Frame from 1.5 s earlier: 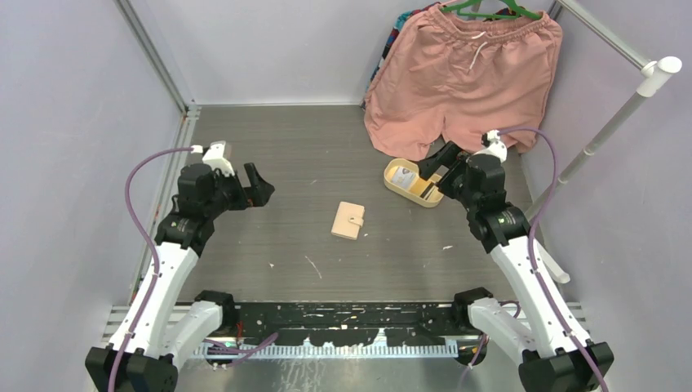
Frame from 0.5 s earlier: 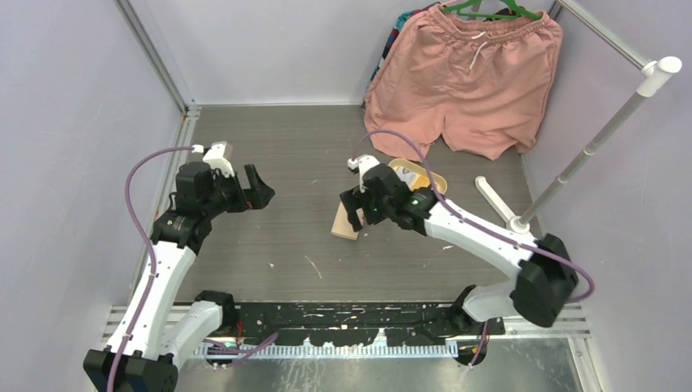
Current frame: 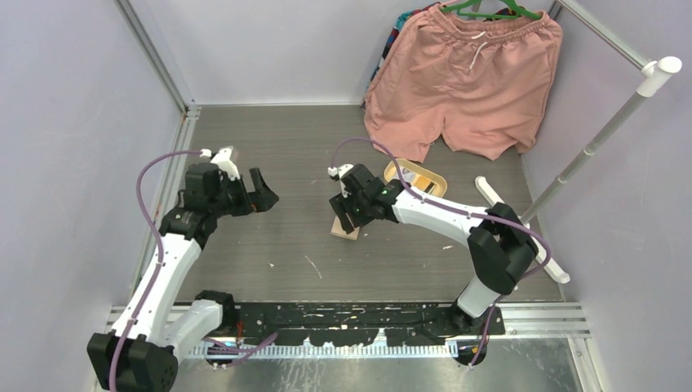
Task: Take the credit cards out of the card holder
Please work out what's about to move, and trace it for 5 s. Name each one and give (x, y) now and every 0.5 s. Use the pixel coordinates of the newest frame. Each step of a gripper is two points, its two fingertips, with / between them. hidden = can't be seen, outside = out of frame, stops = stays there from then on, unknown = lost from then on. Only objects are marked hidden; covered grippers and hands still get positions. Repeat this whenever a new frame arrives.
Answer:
beige card holder: (348, 220) (348, 220) (348, 220) (346, 219) (342, 216) (339, 215) stops
robot's left gripper: (249, 201)/(277, 196) (242, 178)/(270, 172) (238, 175)/(265, 169) (274, 181)/(301, 180) (291, 211)/(316, 210) (301, 218)/(326, 216) (314, 214)/(338, 212) (320, 217)/(330, 215) (314, 221)/(324, 216) (324, 214)/(324, 214) (324, 217)/(324, 217)
robot's right gripper: (344, 227)/(361, 216) (344, 227)/(360, 217) (345, 231)/(360, 222) (346, 229)/(363, 219) (347, 218)/(348, 218) (350, 220)/(365, 213) (345, 215)/(358, 208) (341, 209)/(344, 208) (338, 212)/(341, 210) (338, 220)/(350, 216) (341, 210)/(351, 202)

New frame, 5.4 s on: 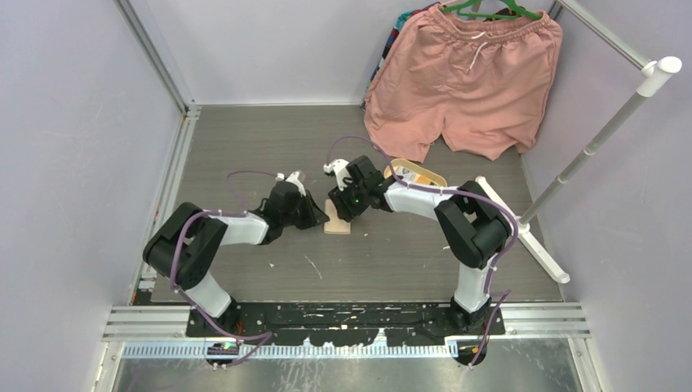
beige card holder: (337, 217) (337, 217) (339, 219) (352, 224) (353, 224) (354, 224) (353, 224) (353, 224) (351, 215) (352, 215) (355, 220)
robot's left gripper: (327, 218)/(328, 218) (327, 218)/(327, 218) (327, 218)/(328, 218) (320, 217)/(321, 216) (317, 219)/(317, 219) (319, 223)/(342, 228) (326, 222)/(349, 231) (329, 219)/(352, 228) (331, 218)/(355, 226) (325, 217)/(350, 222) (310, 210)/(335, 210)
robot's right gripper: (339, 217)/(349, 207) (339, 215)/(340, 214) (347, 216)/(348, 215) (357, 222)/(365, 217) (362, 215)/(371, 212) (370, 228)/(380, 225) (362, 230)/(373, 226) (366, 228)/(367, 228) (363, 212)/(364, 211) (370, 222)/(371, 221) (385, 231)/(386, 230)

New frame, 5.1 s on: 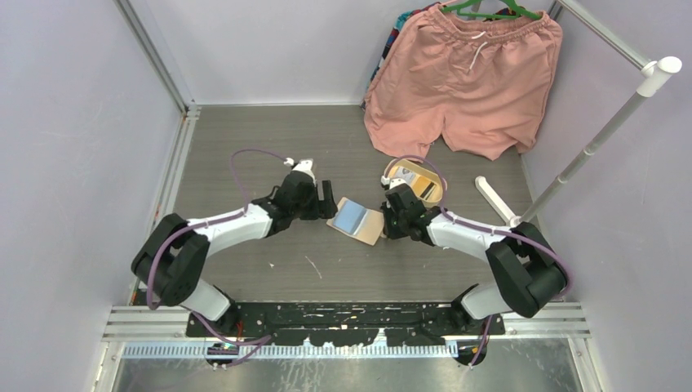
robot's left gripper: (313, 209)/(337, 208) (328, 217)/(343, 213) (331, 216)/(340, 210) (338, 216)/(340, 214) (344, 214)/(344, 214) (339, 215)/(339, 215) (334, 225)/(335, 224) (332, 227)/(332, 227) stops
robot's right gripper: (386, 231)/(387, 231) (386, 232)/(387, 231) (386, 231)/(387, 231) (386, 231)/(388, 230) (386, 231)/(388, 230) (385, 217)/(406, 214) (361, 196)/(380, 192) (343, 204)/(364, 200) (335, 214)/(359, 207) (335, 217)/(359, 209) (338, 221)/(362, 212)

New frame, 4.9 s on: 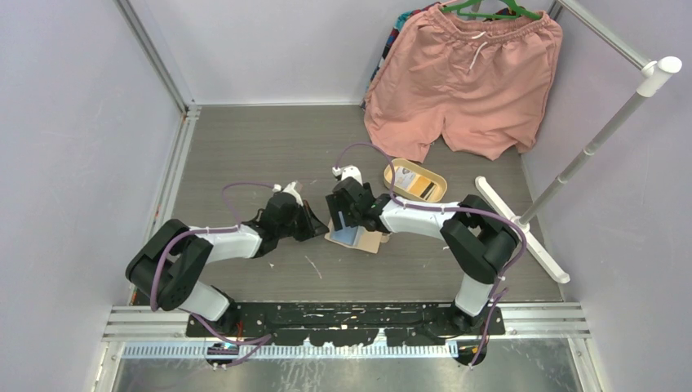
beige card holder: (355, 232) (352, 233) (350, 235) (344, 232) (342, 230) (341, 230) (341, 230) (340, 230) stops
robot's left gripper: (327, 229)/(328, 229) (324, 229)/(324, 229) (322, 226)/(323, 226) (317, 224)/(317, 224) (315, 223)/(315, 223) (315, 222)/(316, 222) (314, 223)/(314, 223) (313, 223)/(314, 223) (313, 225)/(313, 225) (312, 228)/(313, 228) (311, 236)/(312, 236)
robot's right gripper: (338, 220)/(361, 212) (343, 222)/(367, 214) (352, 227)/(376, 217) (365, 234)/(390, 224) (338, 205)/(363, 196) (331, 218)/(355, 207) (330, 227)/(354, 215) (339, 233)/(362, 222) (326, 216)/(351, 206) (320, 224)/(344, 215) (330, 233)/(355, 224)

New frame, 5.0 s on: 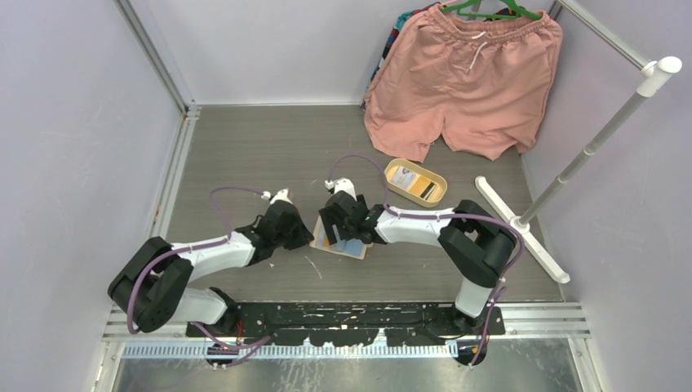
orange credit card: (331, 233) (332, 235) (333, 235) (332, 235) (331, 234) (330, 233) (329, 234) (331, 238) (338, 241) stops
robot's right gripper: (332, 234)/(356, 224) (353, 240)/(379, 229) (324, 217)/(348, 212) (328, 236)/(347, 241) (324, 229)/(341, 235) (323, 224)/(336, 230) (317, 233)/(326, 238) (322, 239)/(331, 245) (329, 244)/(338, 249) (335, 247)/(340, 250) (342, 253)/(342, 254)

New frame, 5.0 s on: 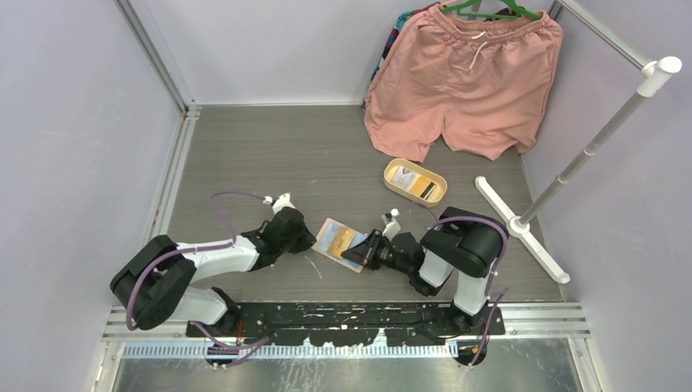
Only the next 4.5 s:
orange credit card: (342, 243) (347, 241) (362, 215) (407, 194) (419, 180) (422, 179) (424, 180) (424, 182) stops
robot's right gripper: (342, 254)/(342, 254) (348, 258)/(348, 258) (361, 227)/(361, 227) (402, 207)/(402, 207) (415, 188)/(416, 188) (419, 186)/(420, 186) (420, 184)/(420, 185) (421, 184)/(421, 184) (419, 191)/(419, 192) (421, 192)/(421, 192)

